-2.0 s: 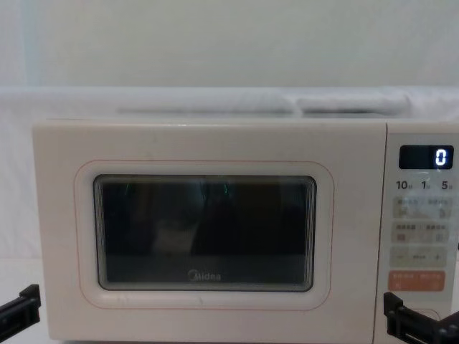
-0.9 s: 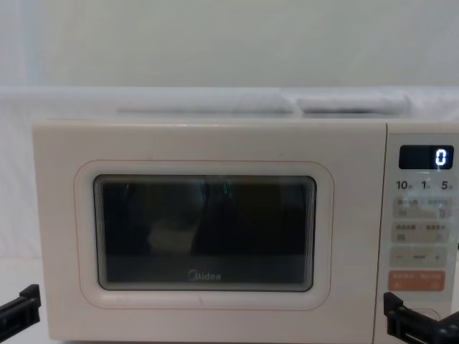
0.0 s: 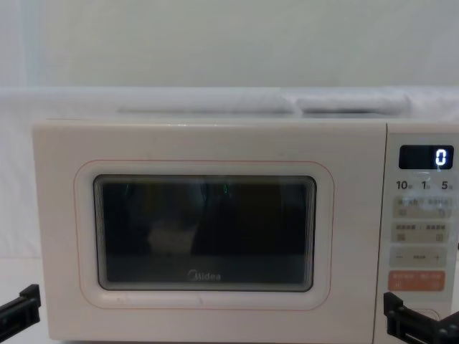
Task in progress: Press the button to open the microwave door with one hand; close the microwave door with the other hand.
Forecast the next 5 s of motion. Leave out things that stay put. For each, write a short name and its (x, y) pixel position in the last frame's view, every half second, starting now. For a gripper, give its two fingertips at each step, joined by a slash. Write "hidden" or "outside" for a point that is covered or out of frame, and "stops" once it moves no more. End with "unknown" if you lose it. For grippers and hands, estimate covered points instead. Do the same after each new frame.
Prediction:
right gripper: (390, 301)/(458, 286) (392, 300)/(458, 286) (406, 297)/(450, 288) (422, 296)/(440, 293) (426, 300)/(434, 298) (417, 314)/(425, 312) (406, 333)/(414, 332) (407, 334)/(415, 333) (410, 330)/(419, 328) (412, 325)/(420, 324) (408, 322)/(417, 321)

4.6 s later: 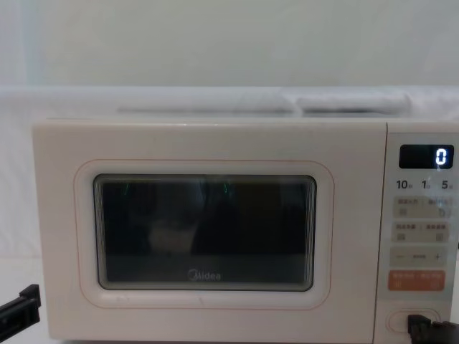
cream microwave door with window: (212, 231) (210, 231) (209, 230) (214, 235) (200, 244) (94, 247) (35, 245) stops
right gripper: (412, 324)/(420, 323) (407, 322)/(416, 321) (404, 317)/(412, 316) (403, 316)/(411, 316) (407, 316)/(415, 315) (426, 323)/(434, 322) (451, 317)/(454, 316) outside outside outside (458, 324)/(458, 323)

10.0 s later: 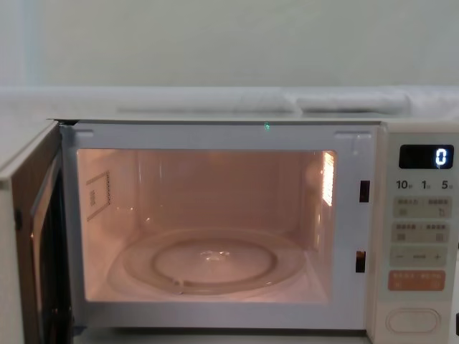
cream microwave door with window: (35, 245) (35, 245) (35, 245) (35, 245) (35, 245) (157, 249) (197, 246) (215, 243) (218, 240) (217, 235) (215, 232)
left gripper: outside outside outside outside outside (63, 162)/(72, 165) (134, 161)/(142, 164) (165, 167)/(173, 169) (180, 162)/(187, 164) (203, 153)/(211, 155) (199, 148)/(207, 150)

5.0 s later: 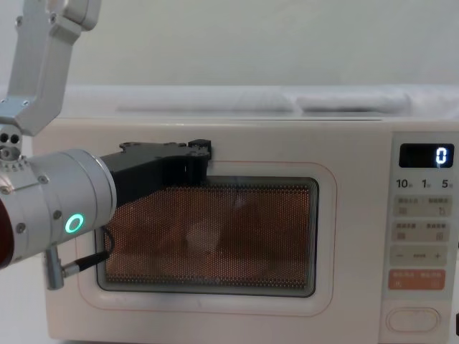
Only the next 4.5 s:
left gripper: (199, 148)/(207, 150) (202, 148)/(210, 150) (200, 151)/(208, 153) (192, 160)/(200, 162) (176, 186)/(185, 188) (159, 211)/(169, 213) (87, 254)/(140, 267) (64, 275)/(131, 284) (56, 282)/(129, 289) (57, 281)/(130, 288)

